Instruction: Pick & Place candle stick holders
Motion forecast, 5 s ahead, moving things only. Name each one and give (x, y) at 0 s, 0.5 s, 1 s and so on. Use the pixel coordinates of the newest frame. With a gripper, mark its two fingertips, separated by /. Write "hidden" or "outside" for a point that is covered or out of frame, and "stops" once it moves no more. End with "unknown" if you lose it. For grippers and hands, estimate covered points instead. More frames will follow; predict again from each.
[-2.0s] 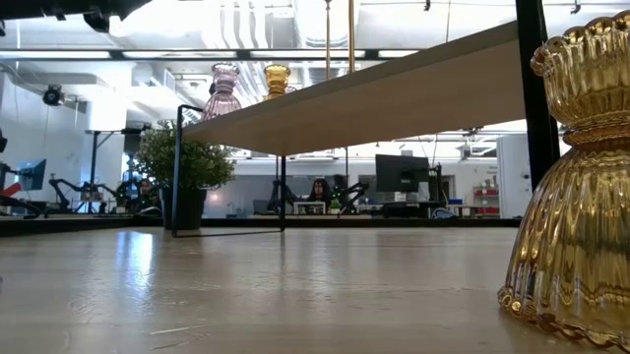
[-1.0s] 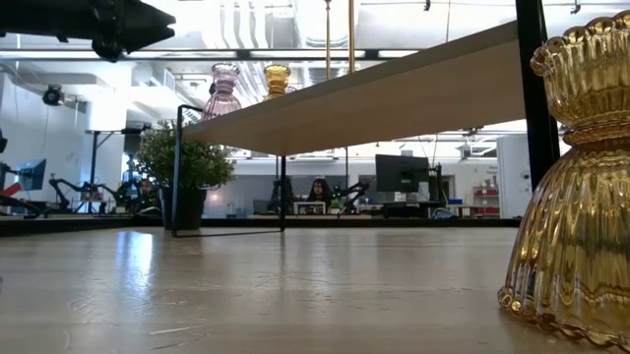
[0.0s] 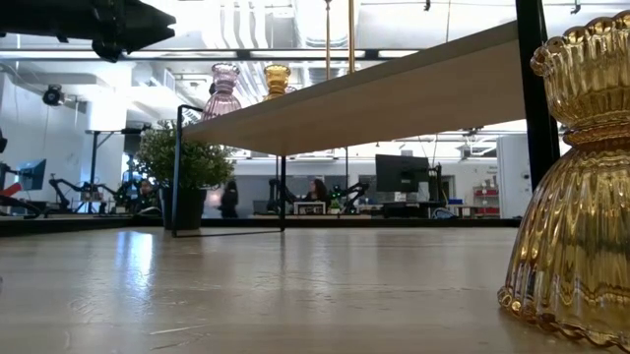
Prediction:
amber ribbed glass candle holder: hidden hidden hidden (520, 2) (503, 12) (482, 24) (496, 38) (500, 42) stops
robot's right gripper: outside outside outside outside (476, 33)/(476, 34) (466, 52)/(465, 53) (477, 67)/(477, 68) (480, 75)/(480, 76) (481, 76)/(481, 77) (479, 77)/(479, 78) (477, 78)/(476, 81)

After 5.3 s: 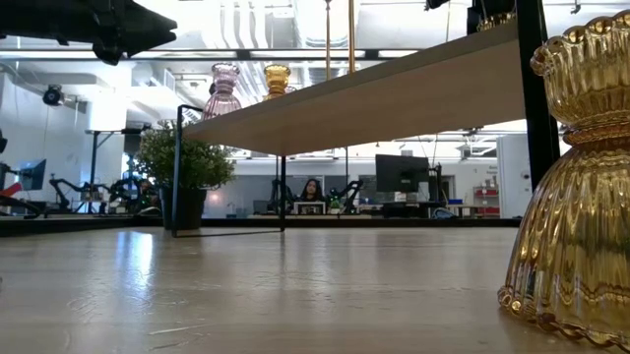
robot's left gripper: (177, 39)/(180, 31) (177, 39)/(180, 31) (177, 39)/(180, 31) (177, 39)/(180, 31) (177, 40)/(180, 29) outside (166, 6)/outside (124, 59)/(63, 25) (95, 114)/(10, 71) (73, 125)/outside (66, 192)/outside
robot's right gripper: (476, 77)/(475, 83) (475, 74)/(474, 85) (469, 39)/(469, 54) outside outside outside outside outside outside outside outside

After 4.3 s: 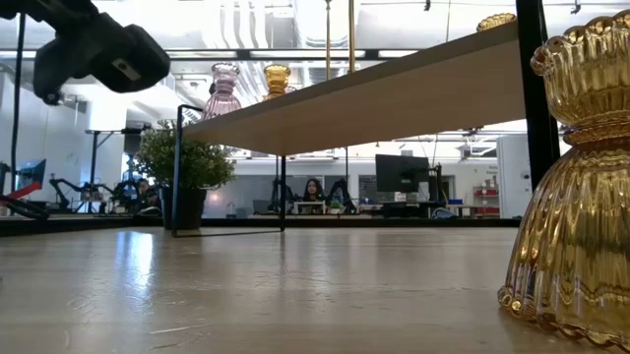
pink ribbed glass candle holder: hidden hidden hidden (22, 118) (171, 39) (241, 13) (282, 3) hidden hidden hidden hidden
robot's left gripper: (82, 115)/outside (66, 173)/outside (29, 184)/outside (63, 92)/(51, 85) outside outside outside outside outside outside outside

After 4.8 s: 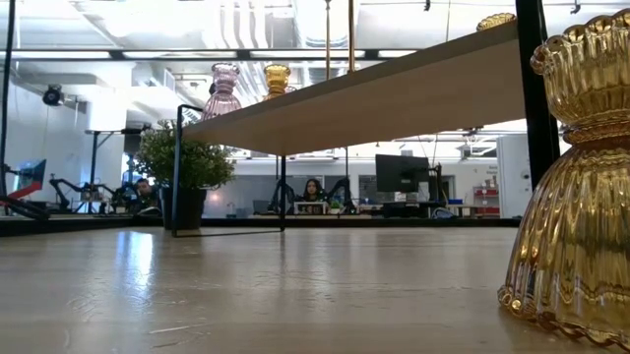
pink ribbed glass candle holder: hidden hidden hidden hidden hidden hidden (465, 4) (451, 11) (440, 18) (437, 29) (435, 37)
robot's right gripper: outside outside outside outside outside outside (450, 2)/(455, 9) (423, 18)/(431, 25) (415, 36)/(423, 43) (411, 70)/(419, 76) (409, 82)/(417, 86)

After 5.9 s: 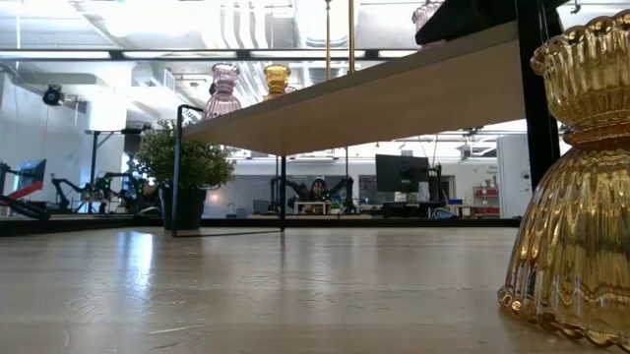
robot's right gripper: (405, 84)/(416, 89) (398, 70)/(412, 76) (400, 75)/(414, 81) (403, 79)/(417, 84) (406, 80)/(421, 85) (409, 66)/(422, 73) (409, 48)/(425, 55) outside outside outside outside/(569, 82)

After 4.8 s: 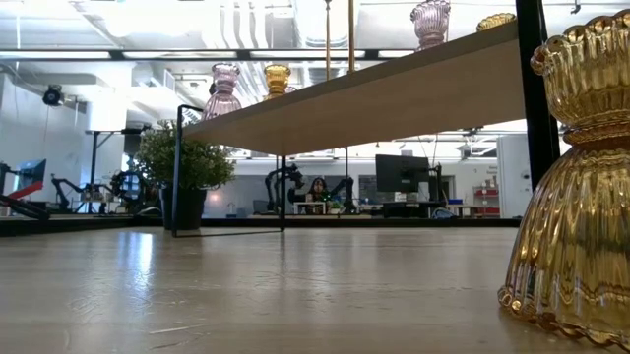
amber ribbed glass candle holder: (587, 187) (599, 187) (612, 178) (585, 140) (498, 78) (411, 16) (402, 2) (454, 2) (485, 12) (478, 11) (471, 11)
robot's right gripper: outside/(546, 8) (602, 120)/(550, 134) (594, 227)/(546, 221) (583, 191)/(577, 192) outside outside outside outside (481, 35)/(480, 35) (474, 37)/(473, 38) (467, 35)/(467, 36)

